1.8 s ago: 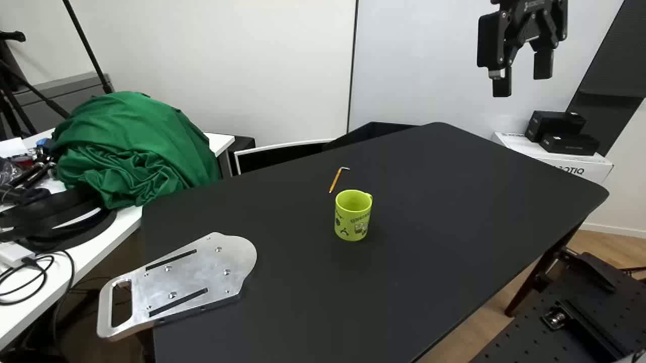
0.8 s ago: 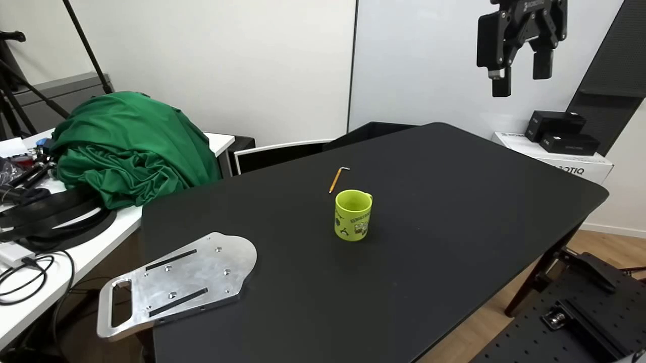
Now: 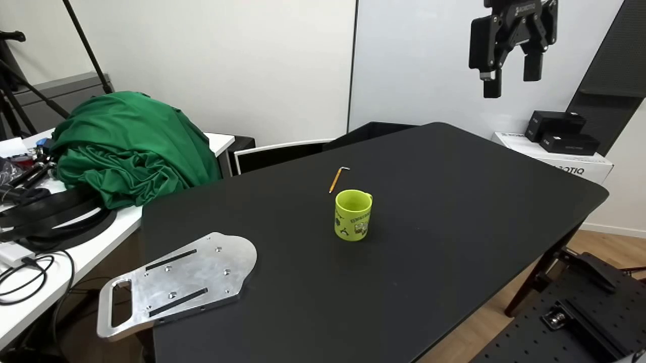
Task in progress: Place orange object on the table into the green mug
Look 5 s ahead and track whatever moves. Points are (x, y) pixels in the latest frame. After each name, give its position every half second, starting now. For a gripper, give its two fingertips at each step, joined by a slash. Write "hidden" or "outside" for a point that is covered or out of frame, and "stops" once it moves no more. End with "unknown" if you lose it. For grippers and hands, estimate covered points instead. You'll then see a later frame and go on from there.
gripper: (529, 80)/(492, 95) (486, 80)/(451, 89) (450, 83)/(414, 88) (396, 91)/(364, 88) (369, 95)/(340, 89) (370, 93)/(341, 88) (366, 104)/(337, 100) (354, 131)/(328, 126) (353, 151)/(327, 146) (352, 163)/(327, 157) (354, 172)/(329, 166)

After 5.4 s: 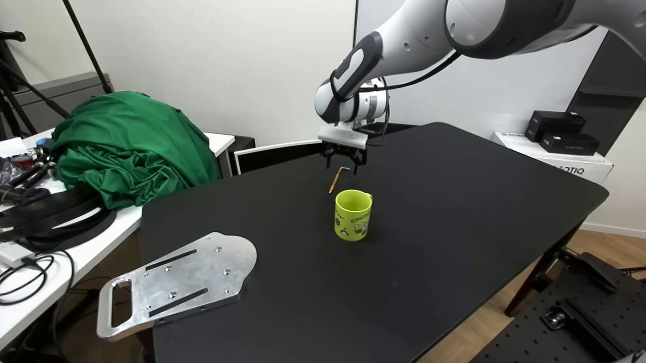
orange hex key: (337, 178) (337, 178) (337, 178) (338, 179) (342, 179) (342, 165) (341, 156) (342, 149) (347, 145) (347, 149) (345, 156)
gripper: (354, 173)/(330, 167) (356, 176)/(331, 171) (353, 178)/(335, 174) (345, 175)/(340, 174) (346, 175)/(343, 175) (345, 163)/(343, 163) (344, 152)/(341, 152) (345, 150)/(342, 150) (352, 146)/(349, 146) (350, 160)/(346, 159) (347, 167)/(343, 166)

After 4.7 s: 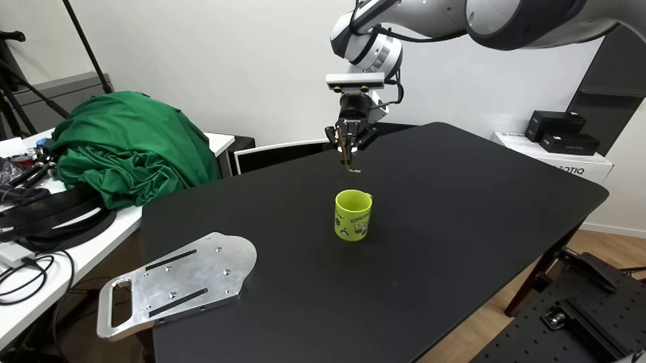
orange hex key: (345, 154) (344, 158) (347, 165) (346, 170) (345, 175) (344, 180) (344, 185) (341, 204) (337, 205) stops
gripper: (347, 164)/(344, 164) (347, 169)/(344, 169) (350, 176)/(347, 176) (352, 181)/(348, 181) (349, 186)/(346, 186) (349, 194)/(346, 194) (349, 197)/(345, 197) (353, 198)/(341, 197) (363, 196)/(334, 193) (365, 192)/(331, 189) (363, 161)/(325, 158)

